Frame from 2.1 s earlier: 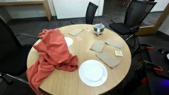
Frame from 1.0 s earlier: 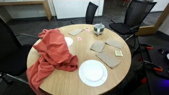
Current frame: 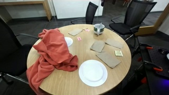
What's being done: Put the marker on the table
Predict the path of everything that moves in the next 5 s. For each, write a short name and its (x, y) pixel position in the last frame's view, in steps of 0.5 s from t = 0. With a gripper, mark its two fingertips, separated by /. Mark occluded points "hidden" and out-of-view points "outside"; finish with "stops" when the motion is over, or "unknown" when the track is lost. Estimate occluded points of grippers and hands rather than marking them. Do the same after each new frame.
gripper: (112, 4)/(102, 6) (111, 8)/(100, 9) (111, 9)/(101, 10) (111, 12)/(100, 12) (107, 16)/(98, 14) (103, 19)/(96, 18) (102, 23)/(96, 21) (101, 25)/(96, 24) (102, 26)/(96, 25) (102, 27)/(97, 26) (103, 28)/(98, 27)

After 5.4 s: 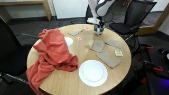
marker with green cap: (99, 27) (99, 28) (99, 23) (103, 18) (110, 17) (112, 22) (111, 27) (111, 31) (112, 34) (113, 36) (114, 36)
gripper: (102, 28)/(99, 27) (100, 26)/(100, 26) (101, 21)/(100, 21) (105, 15)/(104, 15) (111, 15)/(109, 15) (112, 20)/(111, 20) (112, 26)/(111, 26) (111, 29)/(110, 29) (113, 32)/(112, 32) (115, 34)/(113, 34) (116, 32)/(109, 32)

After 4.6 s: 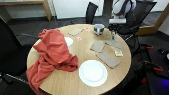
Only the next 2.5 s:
gripper: (115, 34)/(112, 34) (116, 31)/(108, 31) (117, 26)/(109, 25) (116, 21)/(107, 20) (115, 16)/(106, 16) (114, 13)/(105, 13)

